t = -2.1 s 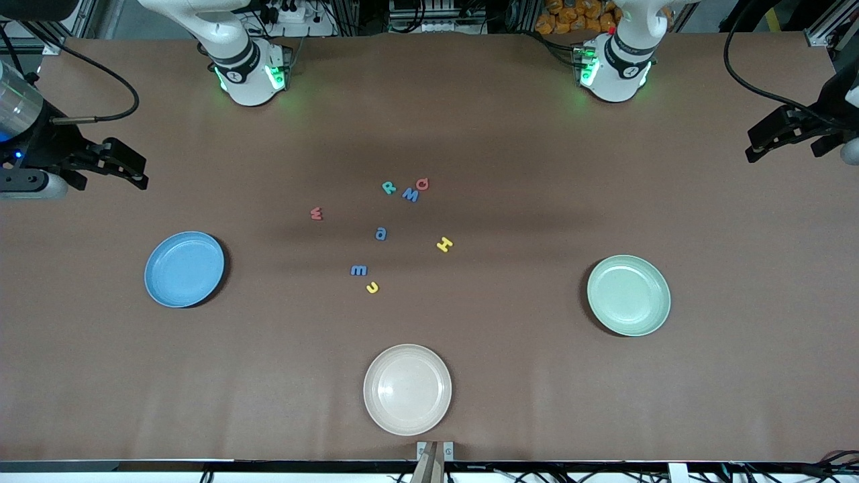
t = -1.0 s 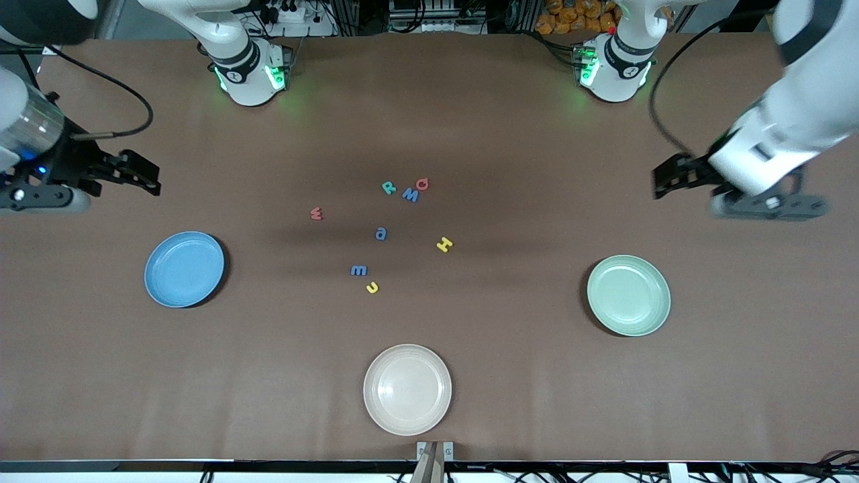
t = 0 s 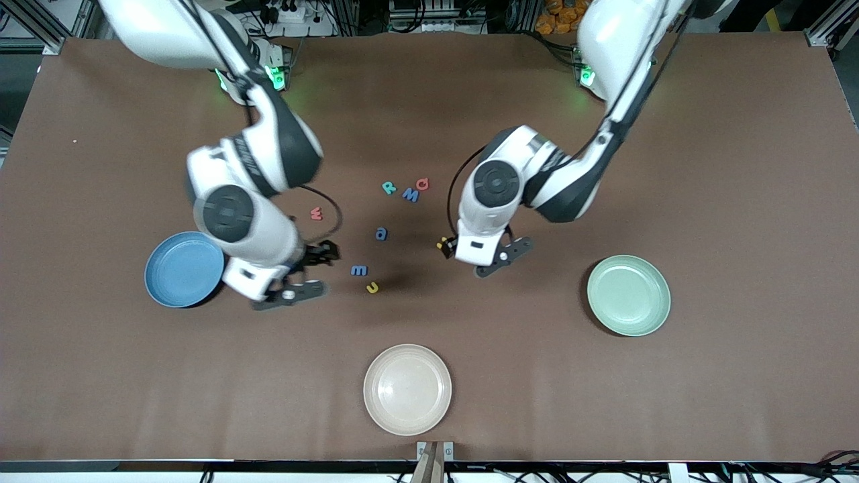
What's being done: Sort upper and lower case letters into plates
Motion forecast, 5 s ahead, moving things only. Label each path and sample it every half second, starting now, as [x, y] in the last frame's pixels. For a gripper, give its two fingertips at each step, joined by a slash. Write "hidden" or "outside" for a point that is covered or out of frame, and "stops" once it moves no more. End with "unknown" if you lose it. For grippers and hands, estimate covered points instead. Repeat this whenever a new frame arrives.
robot's left gripper: [455, 251]/[488, 232] [436, 262]/[462, 242] [430, 257]/[454, 239] [432, 253]/[449, 238] [442, 251]/[451, 243] [534, 279]/[546, 271] [612, 286]/[625, 282] [610, 288]/[624, 283] [604, 296]/[641, 286] [568, 279]/[608, 273] [569, 269]/[610, 261]
robot's right gripper: [283, 271]/[326, 261] [336, 283]/[372, 269] [314, 290]/[350, 277] [316, 293]/[351, 280] [322, 294]/[357, 281] [338, 291]/[372, 278] [353, 289]/[386, 276] stops

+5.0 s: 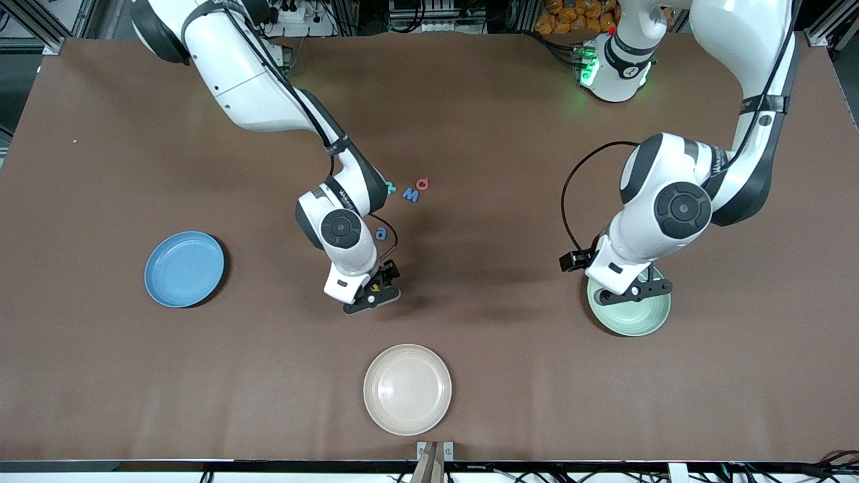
yellow letter u: hidden hidden hidden hidden [340, 297] hidden hidden [191, 276] stops
robot's left gripper: [570, 268]/[611, 260] [572, 261]/[614, 252] [571, 258]/[613, 250] [562, 254]/[604, 246] [509, 228]/[551, 224] [433, 194]/[471, 198] [403, 177]/[433, 189] [409, 171]/[437, 184] [409, 172]/[435, 184] [414, 178]/[437, 188] [417, 184]/[436, 192]
robot's right gripper: [354, 294]/[387, 282] [354, 293]/[387, 281] [364, 291]/[377, 286] [362, 290]/[372, 287] [283, 297]/[295, 296] [216, 295]/[228, 296] [176, 280]/[187, 281] [161, 264]/[183, 267] [181, 258]/[217, 264] [221, 254]/[256, 262] [252, 247]/[287, 255]

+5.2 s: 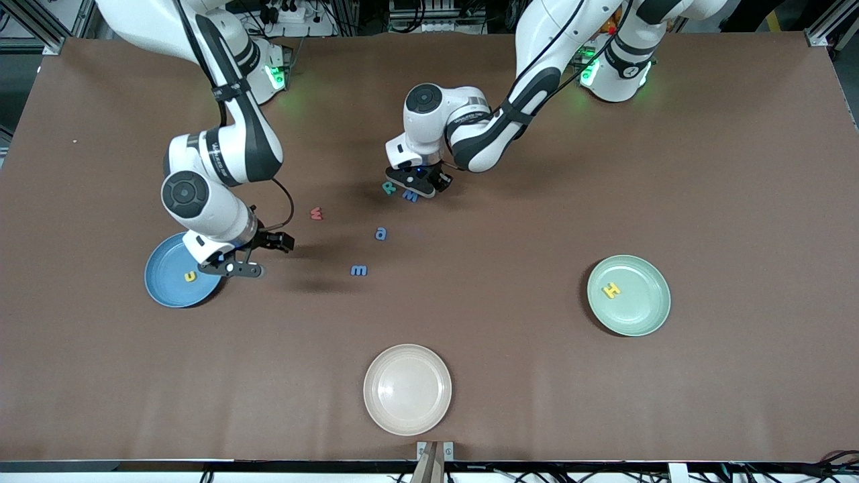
red letter Q: hidden [479, 237] hidden hidden hidden hidden [636, 298] stops
red letter w: [317, 213] [317, 213] [317, 213] hidden hidden hidden hidden hidden hidden hidden [177, 270]
robot's left gripper: [420, 187]/[432, 192] [435, 213]/[448, 216] [520, 262]/[536, 262] [611, 286]/[627, 287] [625, 287]/[654, 289] [584, 281]/[624, 288] [499, 247]/[535, 261] [425, 201]/[457, 216] [399, 197]/[429, 210] stops
robot's right gripper: [248, 244]/[285, 247] [269, 225]/[304, 221] [278, 219]/[312, 213] [293, 212]/[326, 206] [294, 215]/[326, 209] [301, 215]/[333, 210] [303, 214]/[335, 209] [315, 215]/[327, 213] [315, 215]/[325, 213] [267, 243]/[277, 241] [188, 267]/[199, 264]

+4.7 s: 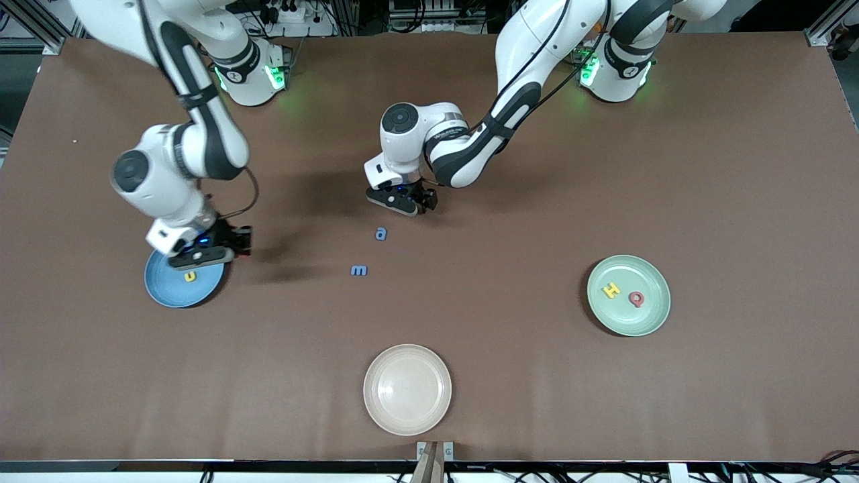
robot's left gripper: [393, 198]/[423, 210] [395, 193]/[424, 204] [397, 192]/[424, 202] [404, 196]/[416, 201] [414, 212]/[428, 215] [492, 261]/[509, 261] [608, 285]/[626, 286] [621, 284]/[644, 284] [610, 291]/[652, 291] [574, 289]/[616, 288] [555, 274]/[600, 275]
robot's right gripper: [238, 253]/[248, 251] [167, 269]/[178, 266] [147, 270]/[177, 263] [152, 274]/[190, 265] [195, 270]/[232, 265] [264, 257]/[299, 256] [323, 237]/[358, 240] [356, 238]/[389, 244] [364, 235]/[396, 241] [366, 229]/[398, 235] [379, 235]/[392, 237]

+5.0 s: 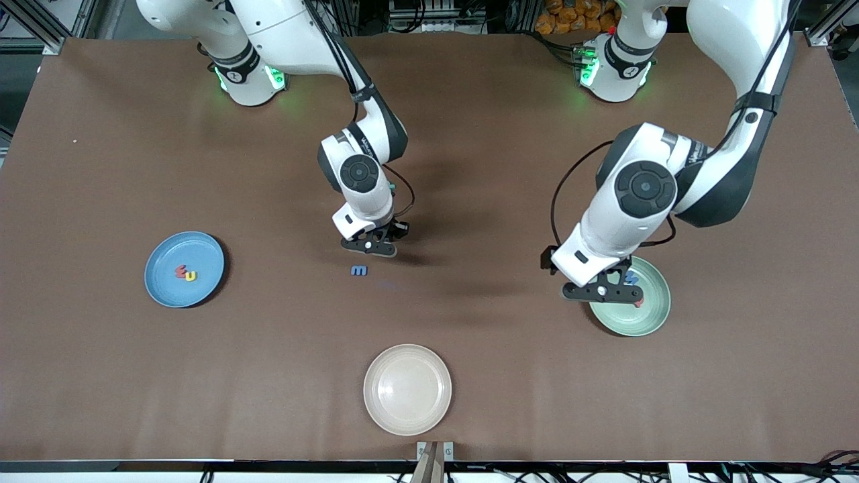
robot's left gripper: [553, 272]/[598, 274] [516, 241]/[562, 244] [458, 206]/[502, 208] [393, 188]/[431, 178] [373, 198]/[400, 177] [374, 193]/[398, 172] [374, 194]/[396, 175] [378, 192]/[391, 181] [391, 214]/[399, 209] [452, 274]/[462, 269] [589, 302]/[602, 300]
robot's right gripper: [380, 235]/[391, 237] [376, 240]/[386, 242] [303, 272]/[313, 272] [219, 281]/[231, 280] [173, 275]/[185, 273] [170, 277]/[201, 270] [184, 282]/[221, 272] [212, 290]/[249, 277] [229, 294]/[265, 279] [258, 294]/[293, 279] [286, 292]/[318, 270]

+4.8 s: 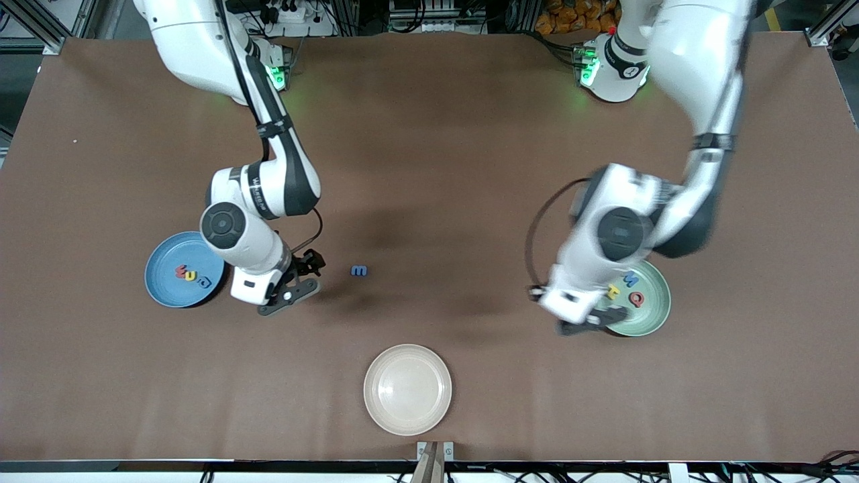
blue lowercase m: [358, 270] [358, 270] hidden hidden hidden hidden hidden hidden hidden hidden [185, 266]
robot's left gripper: [547, 300]/[559, 297] [627, 294]/[639, 291] [637, 303]/[665, 296] [705, 288]/[754, 278] [743, 210]/[801, 198] [743, 187]/[803, 179] stops
robot's right gripper: [282, 291]/[316, 272] [302, 292]/[326, 262] [365, 269]/[378, 236] [349, 290]/[357, 257] [353, 292]/[359, 259] [353, 290]/[360, 258] [357, 286]/[360, 271] [354, 286]/[356, 276] [264, 296]/[270, 287] [174, 273]/[183, 265] [152, 275]/[178, 255]

